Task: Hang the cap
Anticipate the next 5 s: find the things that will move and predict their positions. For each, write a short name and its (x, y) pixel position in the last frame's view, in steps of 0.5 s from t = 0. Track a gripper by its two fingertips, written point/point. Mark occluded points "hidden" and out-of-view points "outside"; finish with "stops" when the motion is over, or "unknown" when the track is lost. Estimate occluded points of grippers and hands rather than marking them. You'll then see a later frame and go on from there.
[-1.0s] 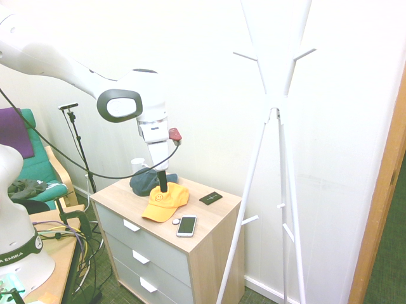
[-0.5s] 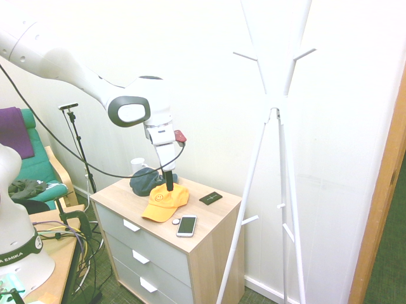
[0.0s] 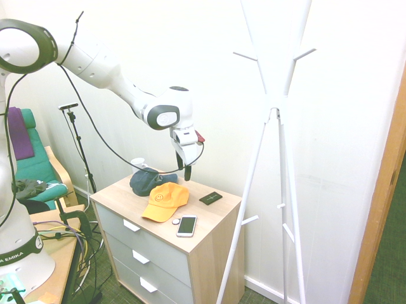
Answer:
yellow smiley cap: (166, 202) (166, 202) (166, 202) (166, 202) (166, 202) (167, 202) (168, 203) (176, 198) (196, 186) (206, 170) (208, 147)
gripper: (187, 178)/(181, 168) (191, 179)/(185, 169) (179, 183)/(174, 174) (176, 188)/(170, 179) (175, 187)/(170, 179) (172, 187)/(169, 182) (169, 187)/(168, 185) (179, 182)/(179, 181) (193, 167)/(193, 167) (199, 148)/(199, 148) (201, 126)/(201, 126)

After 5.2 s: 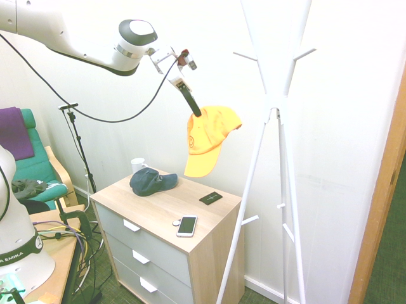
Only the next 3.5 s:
yellow smiley cap: (209, 137) (204, 113) (202, 80) (209, 77) (217, 74) (224, 76) (230, 86) (236, 96)
gripper: (198, 114)/(199, 114) (191, 89)/(191, 89) (186, 57)/(187, 57) (191, 35)/(191, 35) (197, 36)/(197, 36) (209, 58)/(209, 59) (210, 75)/(210, 76) (210, 75)/(211, 76)

